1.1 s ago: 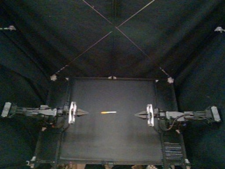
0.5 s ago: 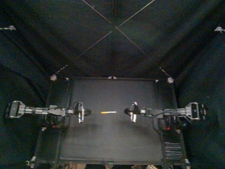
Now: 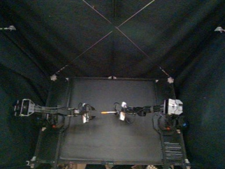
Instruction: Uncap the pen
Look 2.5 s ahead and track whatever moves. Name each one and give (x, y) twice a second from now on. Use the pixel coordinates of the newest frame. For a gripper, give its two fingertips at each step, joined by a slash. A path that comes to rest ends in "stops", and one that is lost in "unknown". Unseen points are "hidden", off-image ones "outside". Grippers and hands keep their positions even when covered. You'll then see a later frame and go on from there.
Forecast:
robot's left gripper: (97, 110)/(97, 118) (98, 109)/(98, 118) (101, 109)/(101, 117) (103, 110)/(103, 118) (103, 110)/(103, 117) (103, 112)/(103, 116)
robot's right gripper: (117, 117)/(118, 111) (116, 117)/(117, 111) (116, 115)/(117, 113) (116, 118)/(116, 115) stops

